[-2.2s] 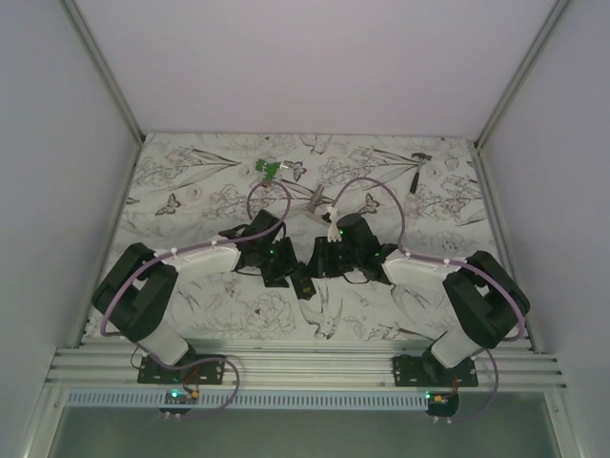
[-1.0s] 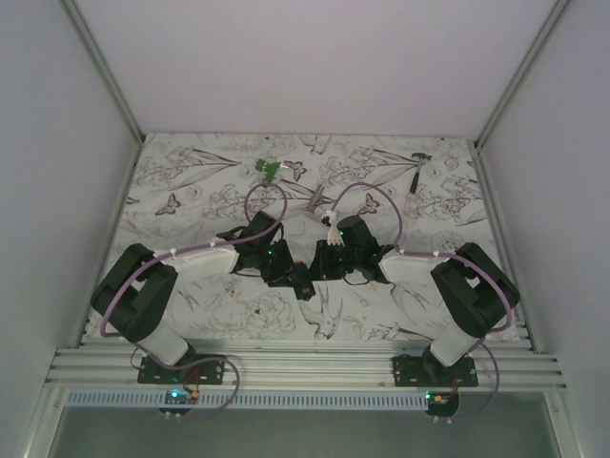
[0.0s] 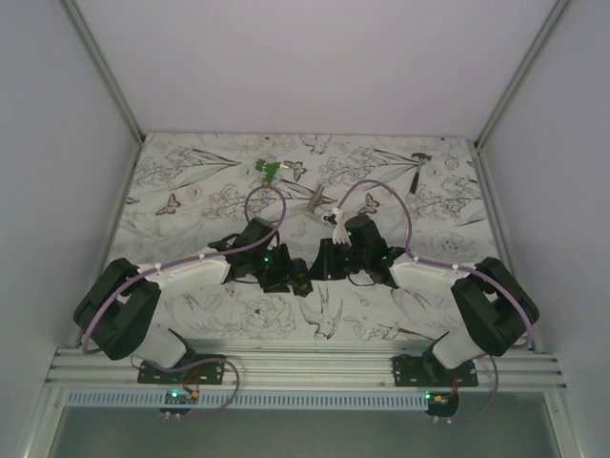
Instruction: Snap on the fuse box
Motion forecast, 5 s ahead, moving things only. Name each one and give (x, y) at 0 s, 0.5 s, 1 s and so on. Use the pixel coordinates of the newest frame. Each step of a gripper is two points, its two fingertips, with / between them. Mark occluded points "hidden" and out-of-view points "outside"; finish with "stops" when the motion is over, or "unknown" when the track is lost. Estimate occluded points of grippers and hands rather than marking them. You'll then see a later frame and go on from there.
robot's left gripper: (289, 289)/(301, 284) (292, 289)/(303, 285) (292, 288)/(301, 284) (291, 287)/(300, 283) (294, 287)/(301, 284) (294, 288)/(302, 284) (297, 289)/(309, 283) (283, 281)/(305, 272) (251, 277)/(277, 265) (230, 275)/(260, 265) (219, 282)/(250, 271)
robot's right gripper: (306, 277)/(312, 276) (307, 287)/(312, 286) (305, 285)/(311, 284) (303, 283)/(309, 282) (303, 284)/(307, 283) (303, 280)/(308, 279) (361, 225)/(388, 225) (400, 215)/(426, 219) (402, 213)/(417, 215) (394, 220)/(407, 221) (332, 245)/(344, 240)

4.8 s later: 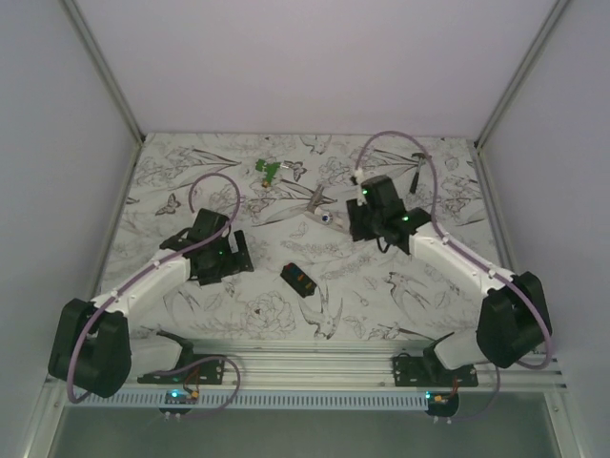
robot's left gripper: (220, 279)/(251, 268) (213, 290)/(242, 274) (217, 289)/(244, 271) (218, 288)/(244, 270) (218, 288)/(244, 270) (218, 288)/(245, 270) (220, 286)/(246, 269) (222, 286)/(248, 269) (241, 276)/(266, 265) (265, 263)/(284, 257) (274, 267)/(286, 264)
robot's right gripper: (351, 231)/(364, 228) (301, 263)/(312, 255) (294, 276)/(304, 267) (293, 277)/(303, 269) (294, 278)/(305, 269) (295, 280)/(305, 271) (294, 280)/(304, 271) (291, 280)/(301, 271) (292, 278)/(307, 265) (304, 276)/(314, 271) (302, 281)/(311, 277)

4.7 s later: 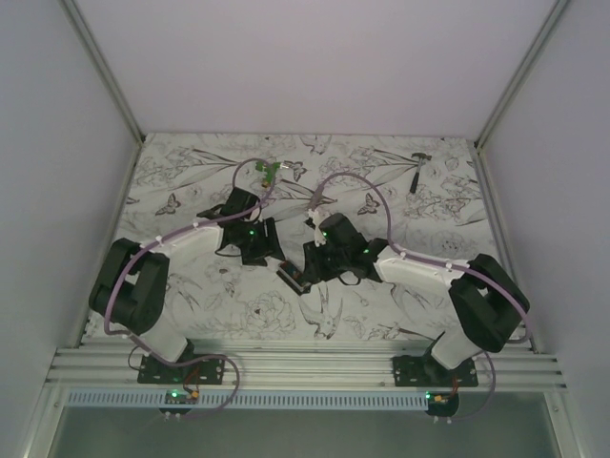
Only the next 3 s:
robot's left gripper: (267, 264)/(284, 259) (277, 267)/(286, 264) (283, 271)/(290, 269) (264, 266)/(284, 260) (186, 249)/(217, 235) (174, 250)/(206, 242) (186, 241)/(218, 239)
robot's right gripper: (303, 278)/(313, 274) (302, 281)/(310, 277) (308, 279)/(317, 276) (355, 243)/(377, 240) (418, 233)/(449, 243) (411, 227)/(443, 232) (409, 223)/(441, 226)

